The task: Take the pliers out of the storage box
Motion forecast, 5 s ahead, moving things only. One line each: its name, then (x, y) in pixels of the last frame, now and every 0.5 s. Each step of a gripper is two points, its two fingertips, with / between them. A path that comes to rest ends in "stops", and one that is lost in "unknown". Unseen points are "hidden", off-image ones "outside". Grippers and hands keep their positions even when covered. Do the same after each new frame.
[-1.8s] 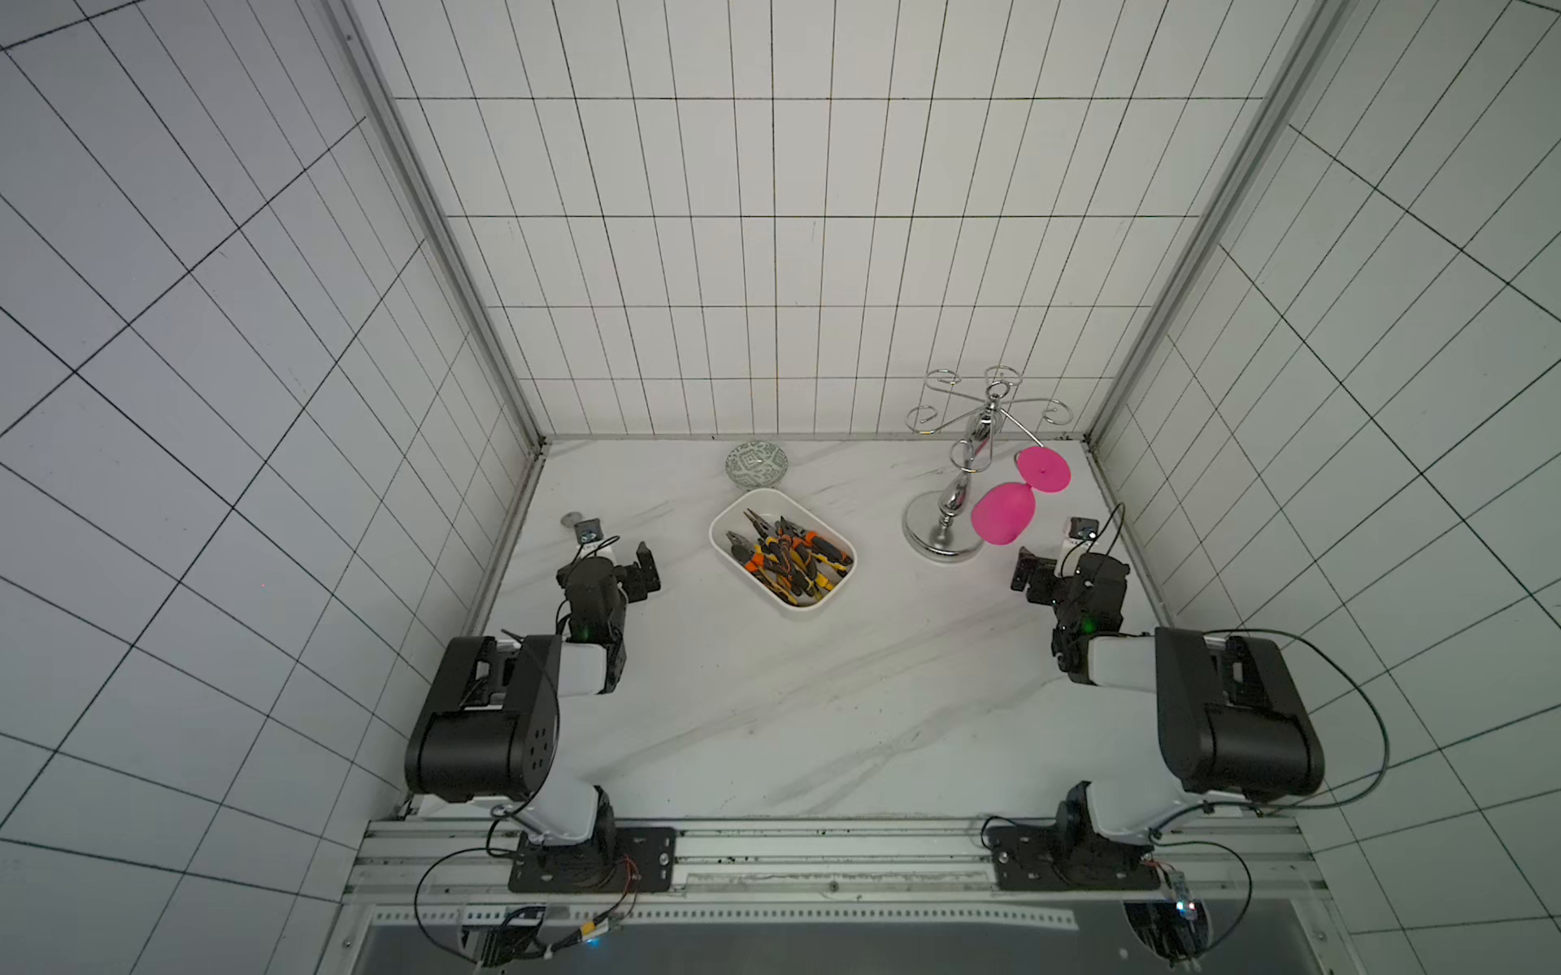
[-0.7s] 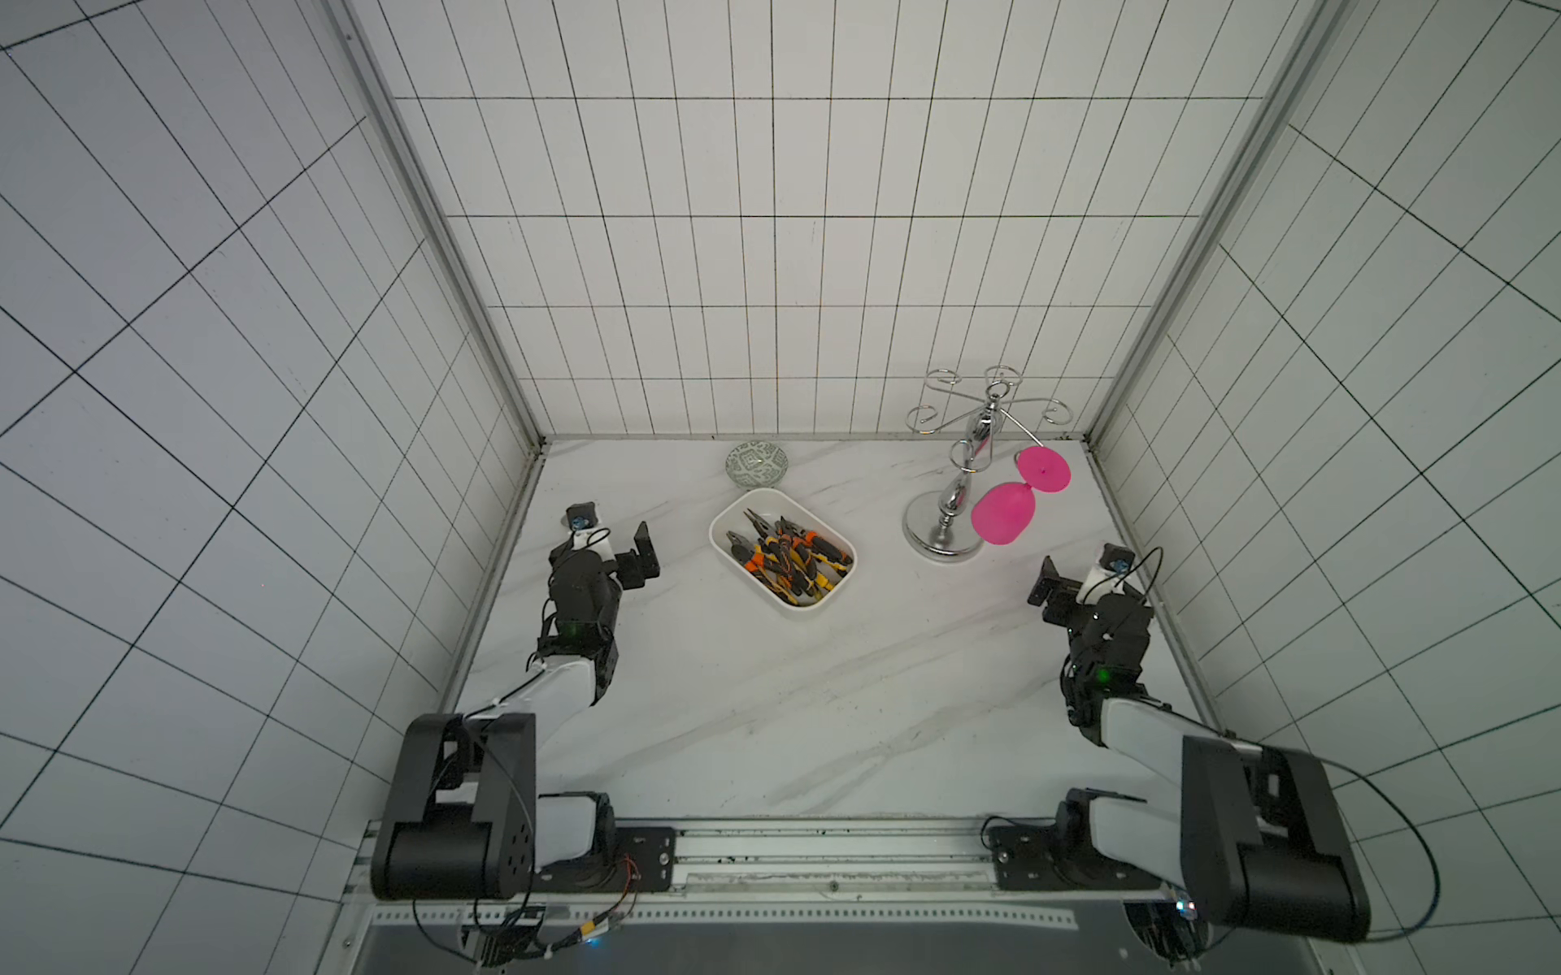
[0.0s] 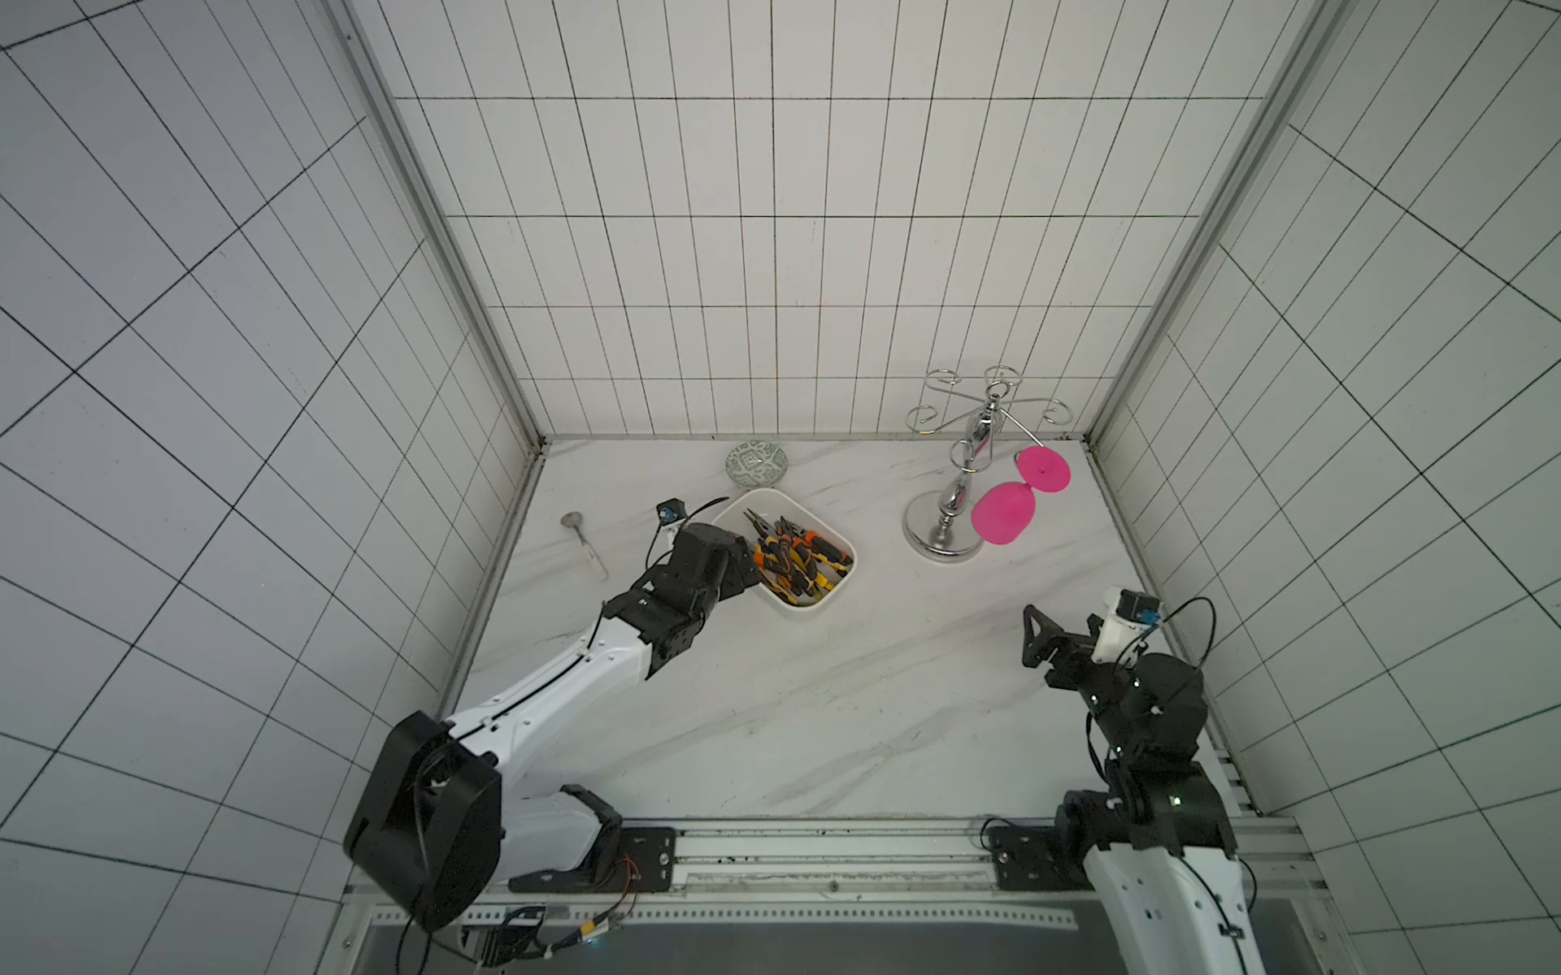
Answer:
white storage box: (783, 548) (783, 548) (783, 548) (784, 547) (796, 566) (808, 602) (812, 617) stops
orange and grey long-nose pliers: (790, 553) (790, 553) (790, 553) (791, 552) (801, 570) (815, 604) (820, 619) (820, 619) (820, 619) (823, 612) (847, 594)
yellow and black pliers: (780, 558) (780, 558) (780, 558) (782, 557) (792, 575) (802, 609) (805, 624) stops
dark grey pliers with orange trim: (773, 563) (773, 563) (773, 563) (774, 562) (784, 581) (793, 617) (795, 631) stops
yellow and black combination pliers: (766, 561) (766, 561) (766, 561) (767, 559) (777, 579) (786, 611) (788, 624) stops
orange and grey combination pliers: (761, 565) (761, 565) (761, 565) (763, 564) (773, 584) (780, 616) (780, 629) stops
robot's left gripper: (686, 571)/(743, 549) (722, 591)/(758, 564) (753, 579)/(757, 576) (750, 570)/(750, 570) (753, 578)/(753, 578) (759, 625)/(763, 625) (738, 619)/(787, 620) (765, 606)/(805, 624) (771, 621)/(793, 635) (782, 631)/(782, 631) (810, 622)/(810, 622)
robot's right gripper: (1026, 608)/(1087, 619) (978, 612)/(1030, 626) (949, 611)/(1001, 617) (951, 602)/(1005, 606) (949, 599)/(1003, 604) (934, 603)/(990, 607) (936, 613)/(990, 618) (938, 616)/(989, 623) (939, 616)/(990, 623) (936, 616)/(987, 625) (910, 588)/(938, 604)

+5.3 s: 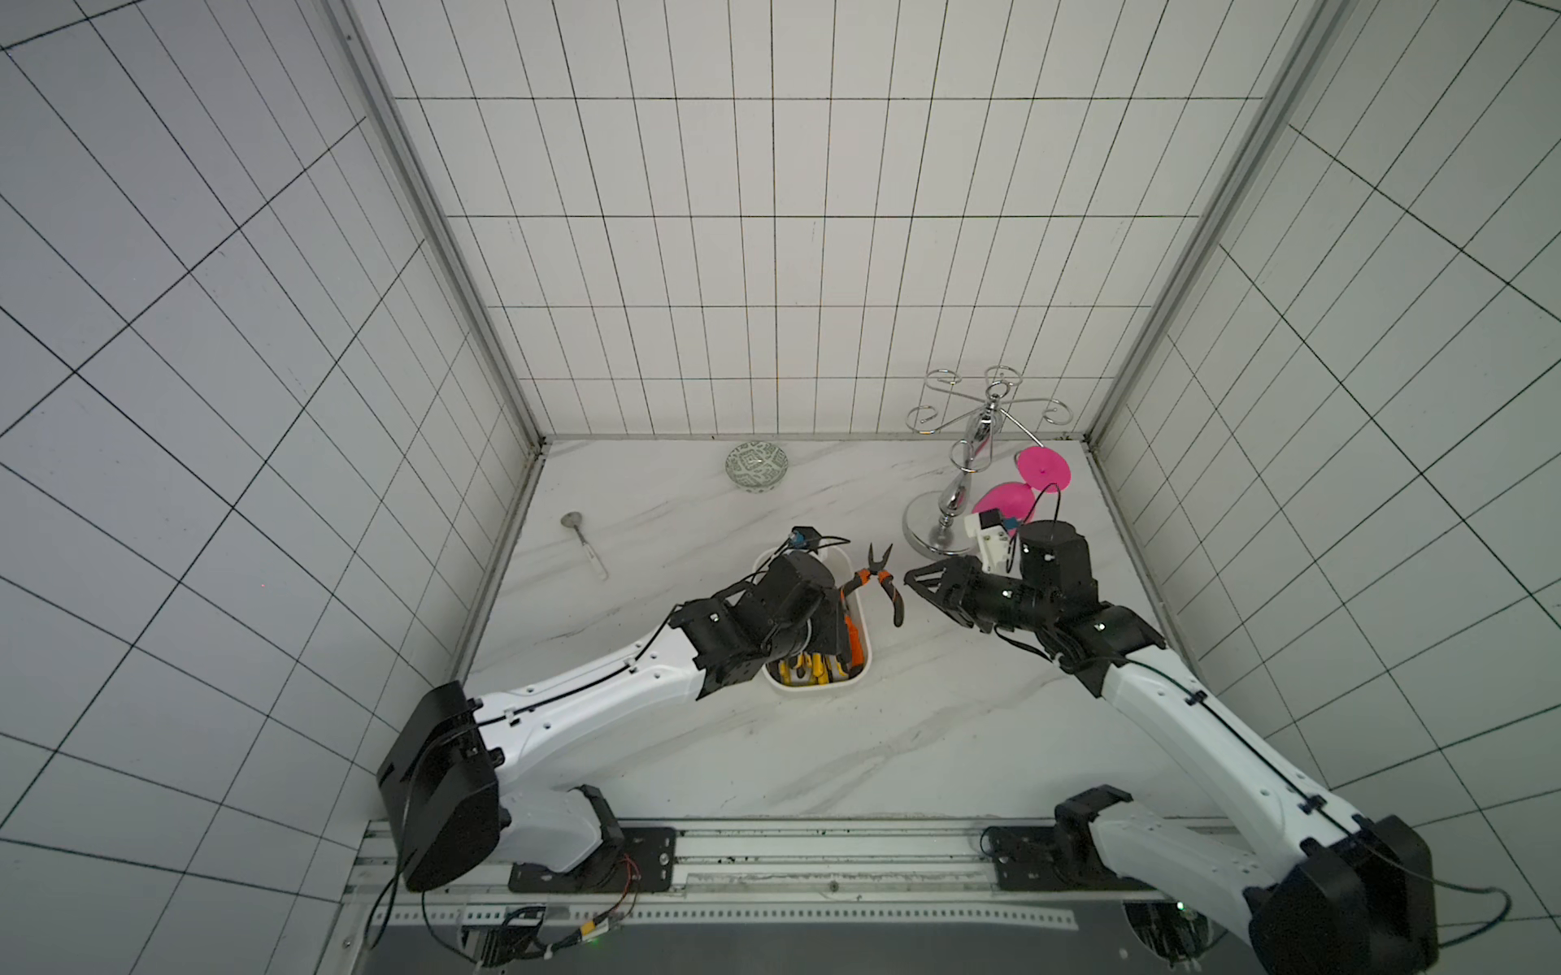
orange and grey long-nose pliers: (873, 583) (881, 578) (897, 582) (910, 602) (924, 651) (907, 652) stops
robot's left gripper: (836, 612)/(836, 612) (856, 605)/(856, 605) (869, 611)/(869, 611) (847, 605)/(898, 615) (769, 623)/(830, 633) (756, 630)/(818, 637) (752, 628)/(815, 629) (760, 624)/(822, 625) (772, 642)/(813, 650) (783, 643)/(807, 650) (795, 642)/(795, 642)
robot's right gripper: (904, 577)/(914, 586) (892, 571)/(899, 580) (888, 570)/(895, 582) (896, 595)/(901, 599) (915, 653)/(923, 654) (892, 651)/(900, 651) (891, 641)/(908, 642) (908, 639)/(941, 642) (927, 640)/(967, 644) stops

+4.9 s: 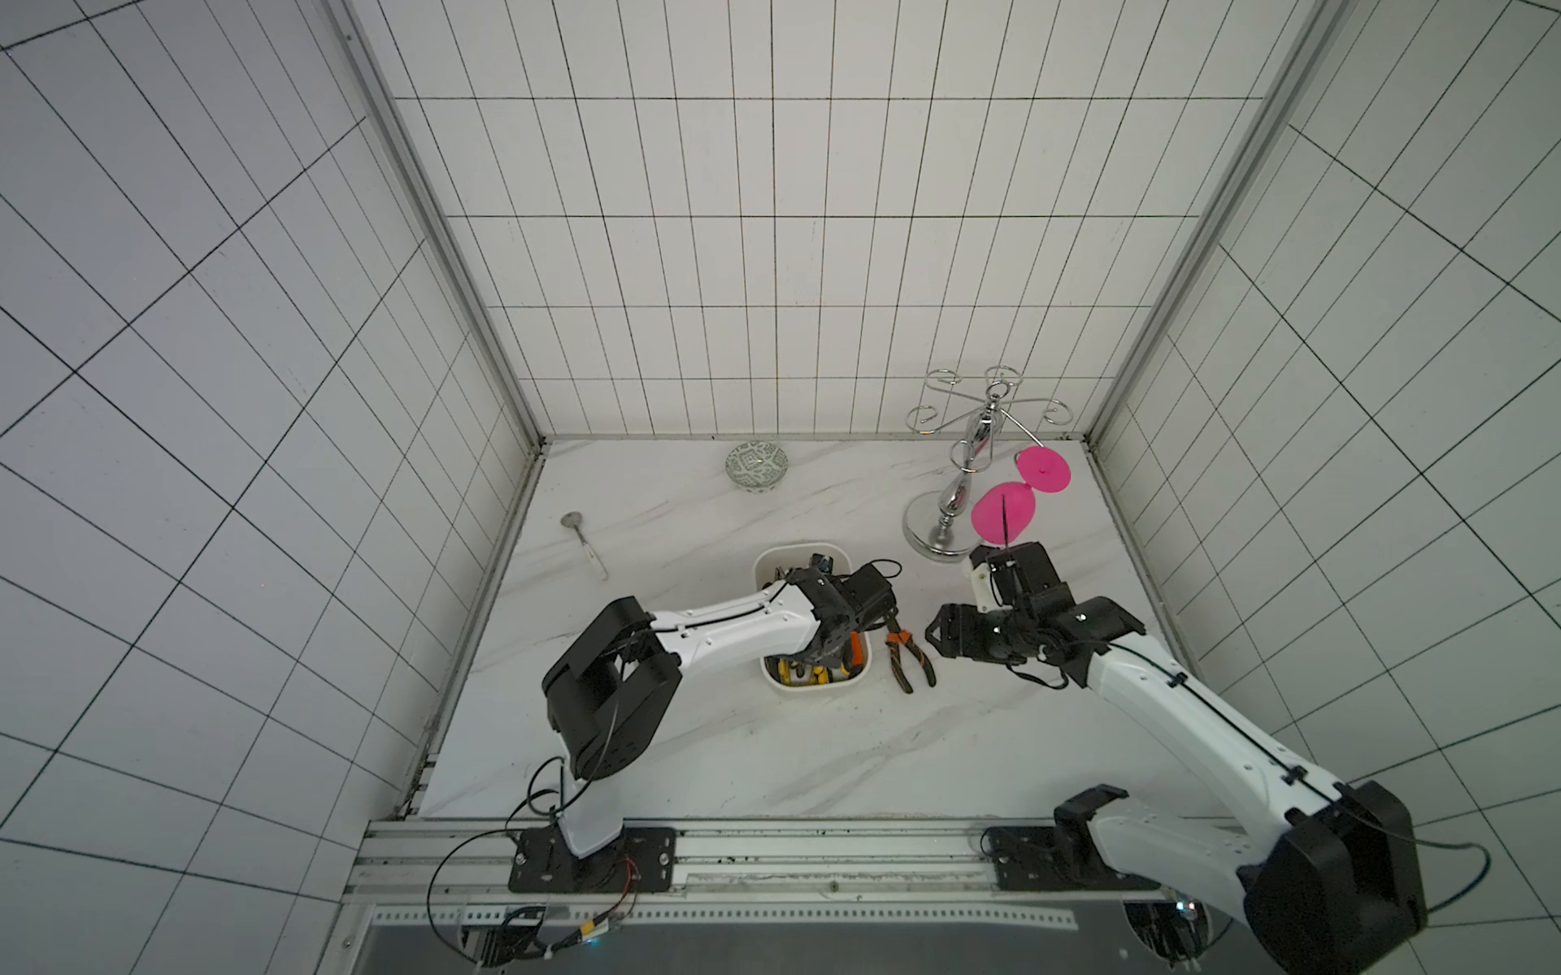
yellow and black pliers: (805, 624) (817, 614) (873, 611) (902, 612) (916, 635) (965, 673) (956, 651) (948, 642) (957, 641) stops
robot's left gripper: (796, 642)/(797, 642) (807, 632)/(808, 632) (871, 629)/(872, 629) (887, 631)/(887, 631) (877, 620)/(913, 627) (833, 622)/(888, 650) (828, 627)/(881, 665) (824, 624)/(878, 660) (805, 615)/(863, 640) (765, 615)/(826, 617) (778, 646)/(815, 644)
robot's right gripper: (927, 634)/(965, 640) (905, 613)/(935, 623) (893, 588)/(908, 600) (891, 588)/(902, 597) (905, 612)/(911, 616) (955, 665)/(965, 666) (946, 639)/(956, 640) (933, 636)/(945, 637) (941, 620)/(968, 626) (947, 617)/(994, 628) (943, 612)/(987, 623)

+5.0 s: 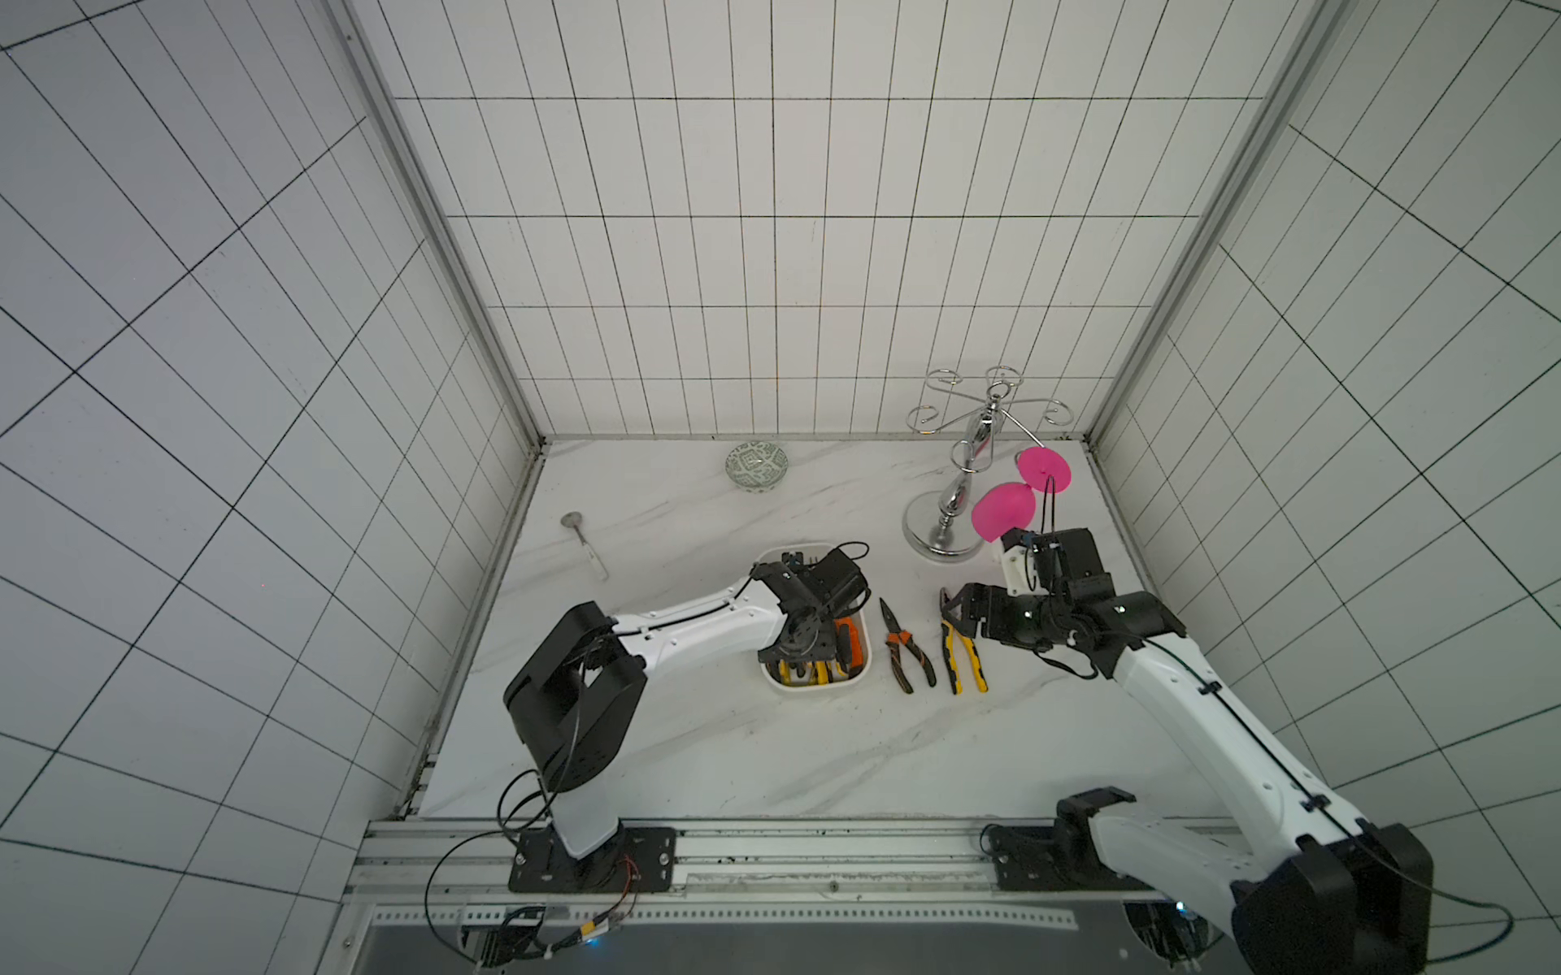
dark grey pliers with orange trim: (795, 631) (795, 631) (795, 631) (795, 631) (795, 631) (795, 631) (792, 628) (768, 615) (717, 606) stops
robot's left gripper: (778, 646)/(815, 644) (792, 650)/(808, 648) (797, 649)/(806, 648) (788, 653)/(808, 651) (783, 652)/(800, 651) (791, 654)/(801, 654) (798, 651)/(798, 651) (782, 628)/(782, 628) (723, 623)/(723, 623) (731, 632)/(731, 632) (712, 629)/(742, 628)
robot's right gripper: (943, 612)/(987, 623) (939, 614)/(983, 624) (937, 612)/(980, 623) (935, 610)/(977, 622) (929, 612)/(970, 624) (928, 612)/(969, 623) (926, 611)/(966, 622) (914, 613)/(954, 622) stops

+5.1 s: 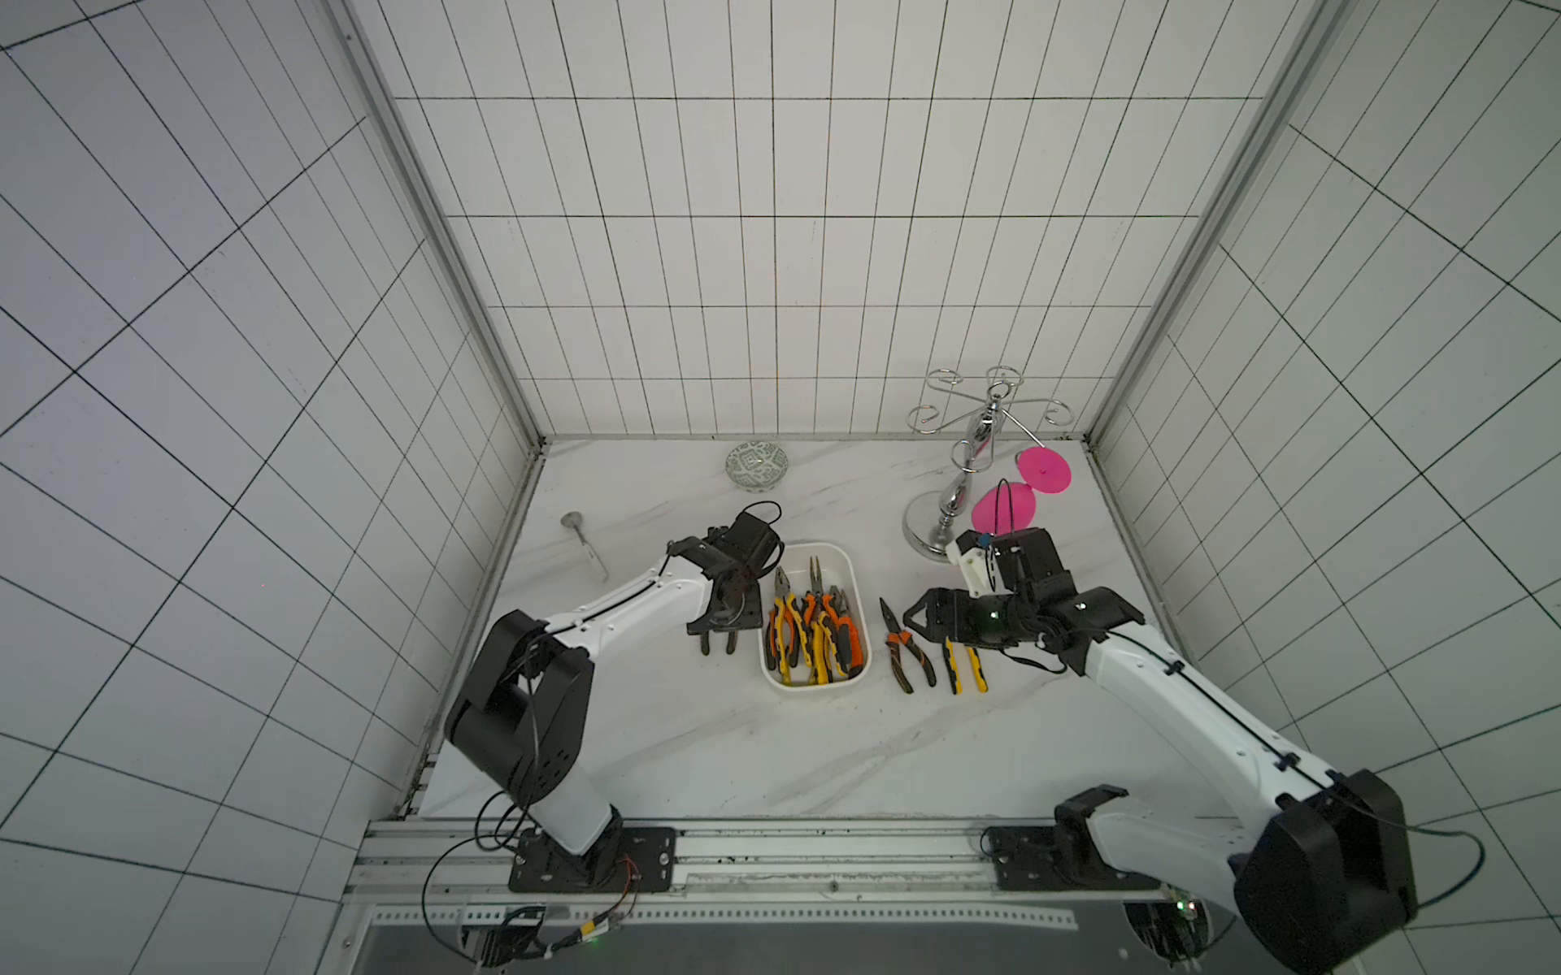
yellow and black combination pliers: (788, 624) (788, 624) (788, 624) (788, 624) (788, 624) (777, 613) (731, 599) (676, 594) (676, 607) stops
robot's left gripper: (709, 620)/(745, 617) (760, 604)/(789, 602) (785, 621)/(802, 620) (795, 626)/(809, 624) (801, 622)/(802, 622) (796, 612)/(796, 612) (746, 592)/(746, 592) (686, 591)/(686, 591) (690, 614)/(690, 614) (676, 622)/(697, 620) (701, 610)/(736, 605)

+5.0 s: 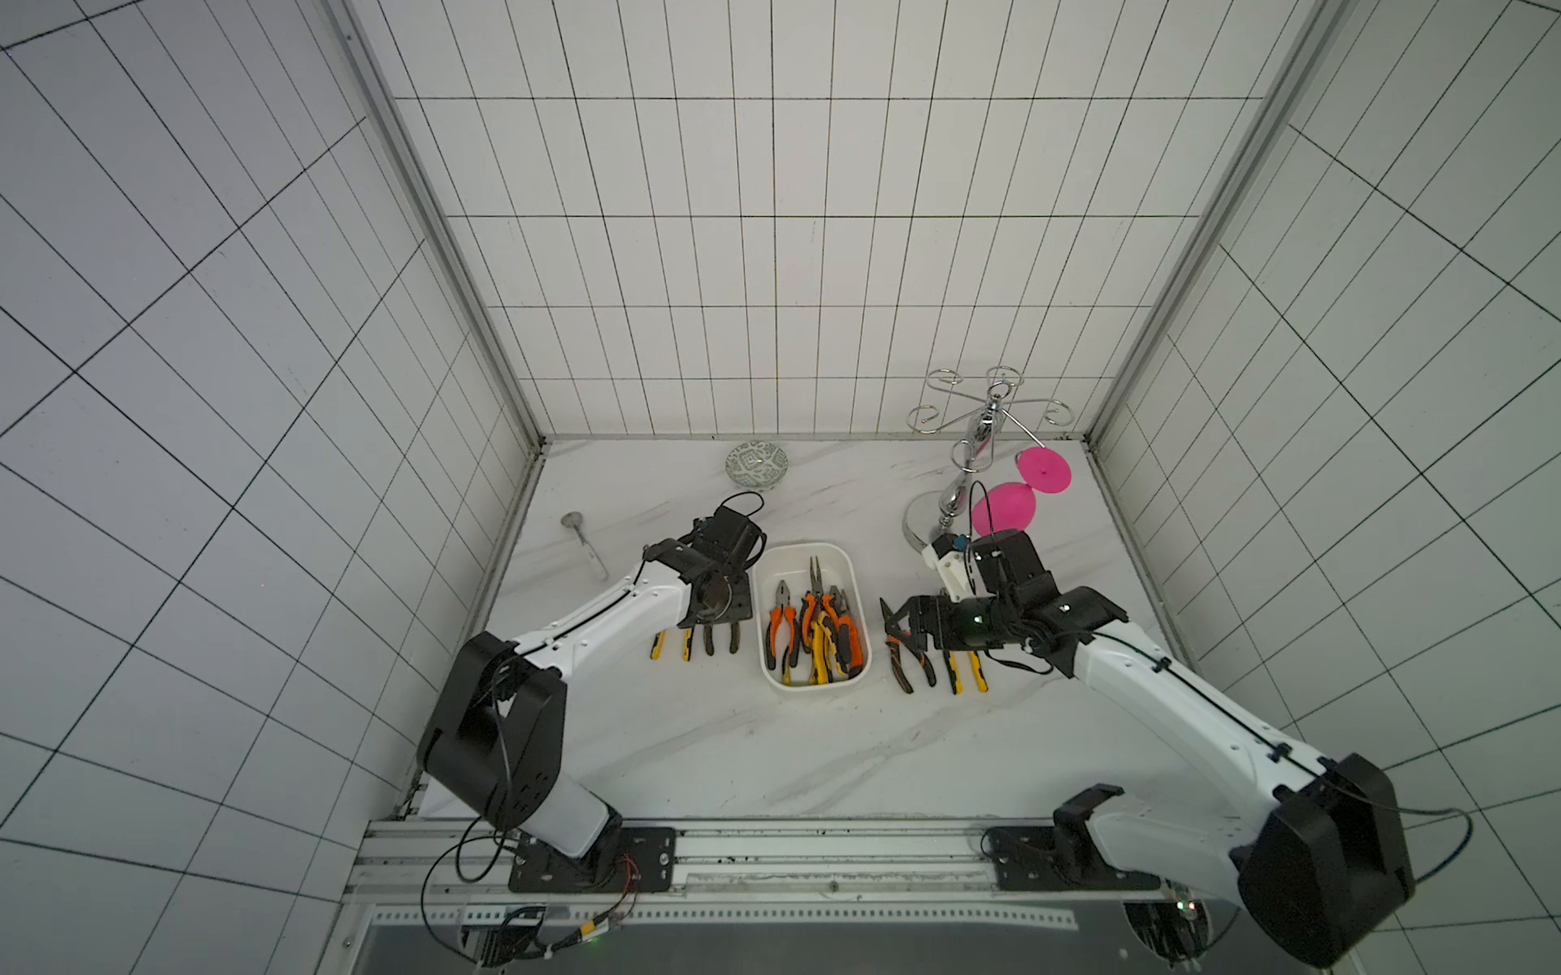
orange and grey combination pliers: (780, 629) (780, 629) (780, 629) (782, 630) (785, 631) (788, 634) (788, 634) (791, 633) (814, 624) (858, 611) (873, 609)
robot's left gripper: (701, 610)/(736, 605) (769, 614)/(788, 614) (777, 617)/(793, 619) (783, 619)/(794, 621) (784, 640)/(797, 640) (793, 656)/(811, 655) (791, 665)/(809, 664) (799, 667)/(800, 667) (821, 641)/(822, 642) (868, 629)/(869, 629) (891, 622)/(891, 622)
robot's right gripper: (885, 628)/(925, 629) (885, 628)/(925, 629) (886, 627)/(925, 628) (886, 627)/(925, 627) (886, 627)/(925, 627) (886, 627)/(925, 628) (885, 627)/(924, 628) (885, 627)/(924, 628) (876, 605)/(909, 613) (875, 594)/(883, 598) (875, 585)/(890, 595)

